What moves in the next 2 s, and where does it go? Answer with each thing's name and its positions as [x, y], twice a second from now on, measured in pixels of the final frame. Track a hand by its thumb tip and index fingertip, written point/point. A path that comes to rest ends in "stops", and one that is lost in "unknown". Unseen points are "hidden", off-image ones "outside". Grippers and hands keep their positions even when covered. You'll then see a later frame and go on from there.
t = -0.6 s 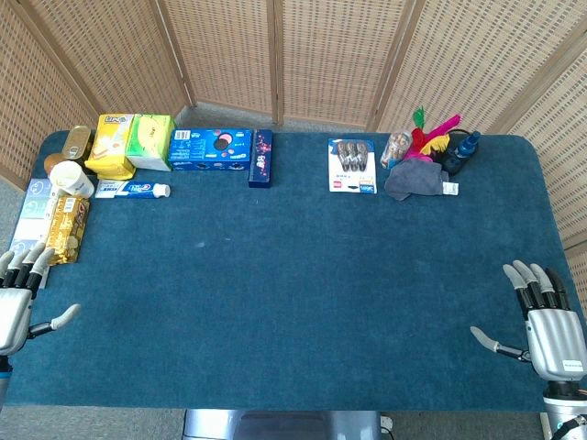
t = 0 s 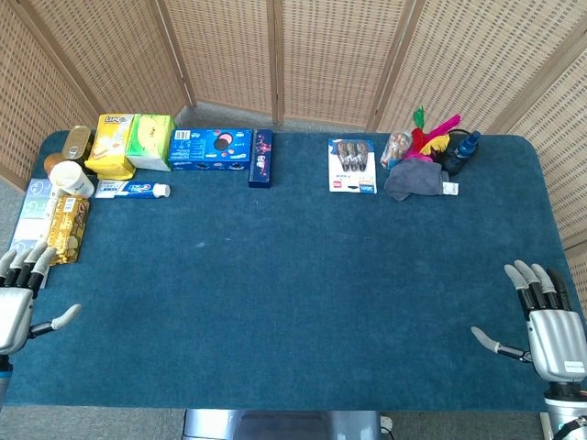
left hand: [80, 306]/[54, 248] [81, 305]/[52, 244] [92, 309]/[72, 245] [109, 335]/[169, 267] [200, 371]/[280, 341]

